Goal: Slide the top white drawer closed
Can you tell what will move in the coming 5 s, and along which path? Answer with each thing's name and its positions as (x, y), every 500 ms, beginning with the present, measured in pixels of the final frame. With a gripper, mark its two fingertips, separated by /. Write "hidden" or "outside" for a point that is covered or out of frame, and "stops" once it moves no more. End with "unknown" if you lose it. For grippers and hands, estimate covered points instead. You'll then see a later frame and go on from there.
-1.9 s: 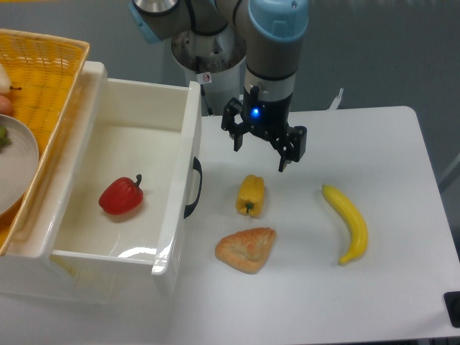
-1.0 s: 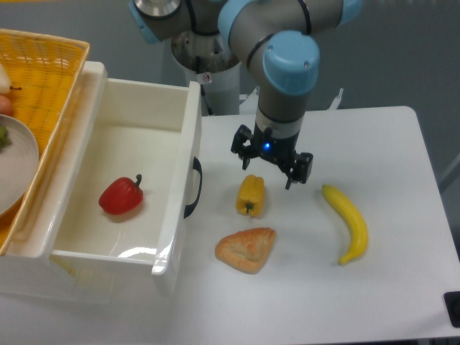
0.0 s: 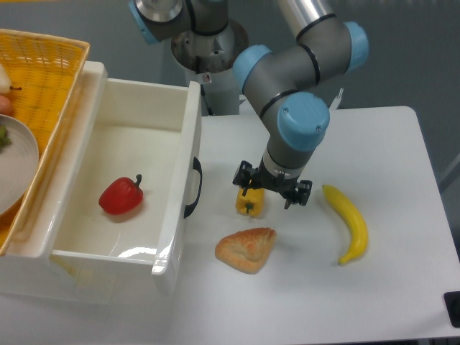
white drawer with black handle: (125, 183) (125, 183) (125, 183) (125, 183) (125, 183) (125, 183) (118, 183) (111, 183) (102, 183) (95, 182) (90, 181)
red bell pepper: (121, 196) (121, 196) (121, 196) (121, 196) (121, 196) (121, 196) (115, 196) (107, 196) (99, 195) (92, 194) (86, 194)
gripper: (286, 204)/(247, 192) (273, 212)/(236, 203) (261, 216)/(223, 207) (252, 216)/(215, 206) (248, 216)/(212, 206) (245, 215)/(208, 205) (240, 215)/(202, 204) (233, 214)/(196, 202) (226, 215)/(188, 202) (220, 215)/(181, 201) (215, 214)/(176, 201)

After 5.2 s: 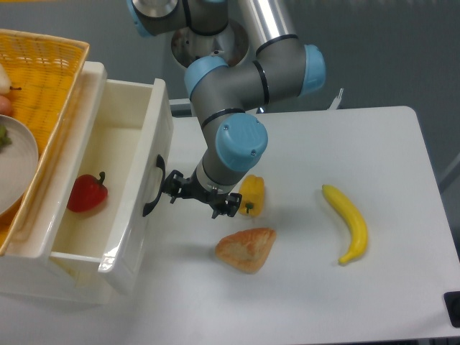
white drawer with black handle: (88, 180) (81, 179) (76, 178) (69, 177) (62, 177) (56, 176) (51, 175) (47, 174) stops
red bell pepper: (85, 193) (79, 193) (74, 192) (68, 191) (63, 190) hidden hidden hidden hidden hidden hidden
gripper: (213, 214)/(175, 200) (205, 213)/(166, 199) (201, 213)/(162, 198) (195, 213)/(156, 198) (185, 213)/(146, 198) (179, 213)/(140, 198) (175, 213)/(135, 198) (170, 213)/(131, 197) (170, 213)/(132, 197) (185, 215)/(146, 200) (218, 220)/(181, 198)

